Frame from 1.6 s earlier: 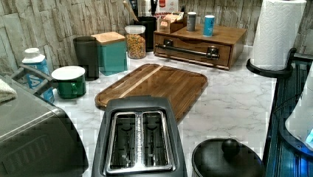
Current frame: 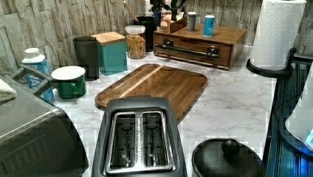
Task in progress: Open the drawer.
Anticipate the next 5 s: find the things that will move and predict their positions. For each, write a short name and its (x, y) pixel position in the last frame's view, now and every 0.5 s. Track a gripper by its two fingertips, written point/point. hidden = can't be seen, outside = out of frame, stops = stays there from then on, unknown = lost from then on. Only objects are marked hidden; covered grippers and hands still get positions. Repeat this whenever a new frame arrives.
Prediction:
wooden drawer with black handle: (198, 45) (198, 45) (198, 45) (198, 45) (198, 45) (198, 45) (198, 45) (198, 45) (196, 46) (194, 48) (188, 53)
black robot gripper: (158, 26)/(174, 21) (165, 29)/(179, 23) (172, 32)/(184, 26) (175, 38)/(186, 31) (175, 46)/(186, 39) (175, 54)/(185, 46) (174, 61)/(184, 52) (174, 64)/(183, 55) (171, 65)/(181, 56) (166, 68)/(177, 58) (155, 75)/(168, 65)

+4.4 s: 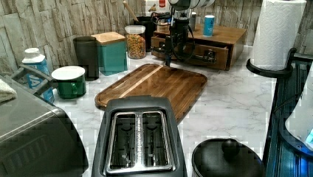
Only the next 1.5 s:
wooden drawer with black handle: (195, 47) (189, 52) (182, 57) (182, 58)
black robot gripper: (168, 66)/(179, 57) (157, 73)/(169, 63) (147, 80)/(161, 69) (147, 81)/(160, 70)

